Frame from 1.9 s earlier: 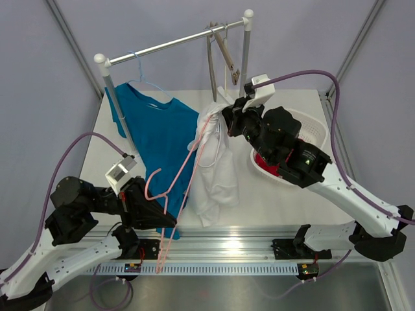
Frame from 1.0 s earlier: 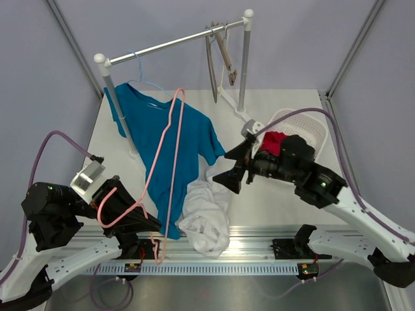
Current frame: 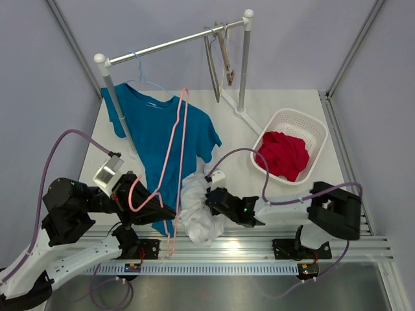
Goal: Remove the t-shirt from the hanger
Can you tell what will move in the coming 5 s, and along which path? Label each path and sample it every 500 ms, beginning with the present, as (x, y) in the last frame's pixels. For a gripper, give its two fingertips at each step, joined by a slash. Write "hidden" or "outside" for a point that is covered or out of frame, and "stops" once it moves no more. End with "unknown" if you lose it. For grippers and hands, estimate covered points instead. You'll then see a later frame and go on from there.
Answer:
white t-shirt: (201, 209) (258, 161) (283, 137) (287, 144) (289, 148) (294, 146) stops
pink wire hanger: (167, 176) (170, 171) (172, 169) (177, 163) (191, 144) (201, 116) (198, 104) (200, 90) (202, 97) (203, 72) (191, 60)
robot's left gripper: (175, 214)/(175, 214) (182, 203)/(182, 203) (183, 201)/(183, 201) (188, 196)/(188, 196) (204, 164)/(204, 164) (217, 121)/(217, 121) (218, 111)/(218, 111) (203, 114)/(212, 113) (141, 151)/(151, 167) (150, 177)/(168, 186) (149, 179)/(167, 189)
robot's right gripper: (209, 200)/(209, 200) (280, 137)/(280, 137) (305, 111)/(305, 111) (296, 135)/(306, 143) (296, 121)/(316, 132) (237, 159)/(252, 146) (223, 158)/(232, 152) (229, 148)/(229, 148) (231, 147)/(231, 147) (223, 126)/(223, 126) (211, 112)/(211, 112)

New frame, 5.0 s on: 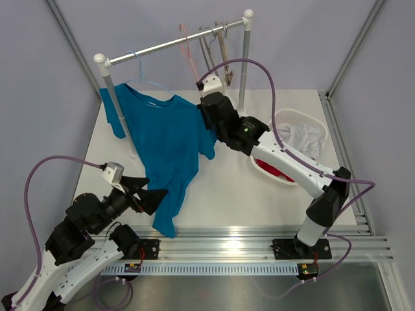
pink wire hanger: (191, 60) (189, 71) (187, 73) (186, 73) (186, 72) (187, 71) (188, 71) (189, 73) (191, 81) stops
teal t-shirt: (162, 144) (162, 144) (162, 144) (162, 143) (162, 144) (162, 144) (163, 140) (167, 139) (172, 154) (170, 147) (169, 145)
light blue wire hanger: (149, 91) (149, 91) (149, 91) (149, 91) (149, 91) (149, 90) (153, 86) (157, 89) (163, 110) (169, 115) (169, 118)
robot's left gripper: (149, 179)/(167, 189) (148, 179)/(166, 188) (148, 178)/(167, 187) (149, 178)/(167, 186) (150, 176)/(168, 185) (150, 176)/(169, 184) (146, 159)/(165, 163) (153, 132)/(171, 132) (172, 123)/(188, 119) (181, 118)/(181, 118) (175, 119)/(175, 119)
robot's right gripper: (211, 112)/(211, 112) (207, 120)/(226, 112) (187, 111)/(192, 107) (181, 110)/(191, 101) (184, 96)/(196, 86) (181, 107)/(182, 107) (173, 116)/(173, 116) (182, 117)/(182, 117) (190, 148)/(190, 148) (192, 156)/(194, 154) (189, 185)/(207, 170)

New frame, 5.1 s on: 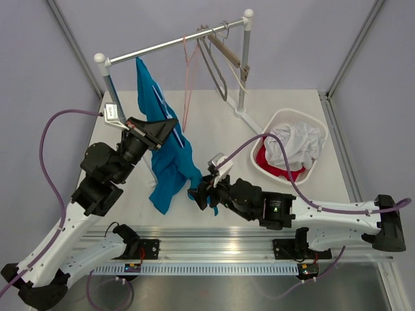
teal t-shirt: (169, 146) (169, 141) (170, 139) (179, 149) (192, 165) (197, 170) (208, 161) (249, 131) (290, 101) (313, 94) (320, 96)
light blue wire hanger: (168, 119) (171, 122) (174, 128) (177, 146) (185, 171) (183, 181) (180, 181) (177, 181) (173, 181) (174, 180) (178, 175)
robot's left gripper: (175, 118)/(175, 118) (177, 108)/(177, 108) (179, 112)/(179, 112) (180, 153)/(180, 153) (182, 190)/(181, 190) (179, 199)/(179, 199) (174, 202)/(174, 202) (165, 207)/(165, 207) (157, 215)/(157, 215) (167, 205)/(167, 205) (173, 197)/(173, 197)
robot's right gripper: (189, 189)/(202, 178) (194, 212)/(194, 212) (200, 201)/(200, 201) (198, 201)/(210, 185) (199, 163)/(214, 144) (193, 178)/(201, 160) (210, 144)/(210, 144) (247, 95)/(247, 95) (312, 27)/(312, 27) (322, 38)/(322, 38) (346, 28)/(346, 28)

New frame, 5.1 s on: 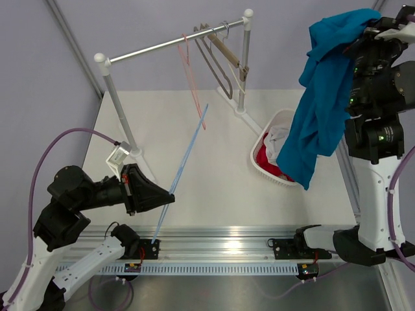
teal t-shirt: (322, 96) (313, 115) (300, 137) (291, 150) stops
light blue wire hanger: (180, 174) (181, 165) (184, 155) (176, 140) (168, 116) (165, 97) (164, 88) (163, 85) (162, 85) (158, 83) (158, 83)
robot's left gripper: (175, 196)/(175, 197) (177, 191)/(177, 191) (185, 172)/(185, 172) (185, 142)/(185, 142) (168, 103)/(168, 103) (164, 85)/(164, 85) (161, 78)/(161, 78) (161, 73)/(161, 72) (163, 81)/(161, 79) (167, 107)/(159, 88) (155, 138)/(157, 130)
robot's right gripper: (367, 12)/(367, 12) (302, 101)/(302, 101) (294, 160)/(295, 160) (292, 150)/(306, 162) (290, 155)/(304, 165) (287, 156)/(302, 165) (286, 156)/(300, 165) (291, 159)/(306, 166) (293, 161)/(309, 168) (296, 161)/(312, 167) (302, 158)/(320, 161)

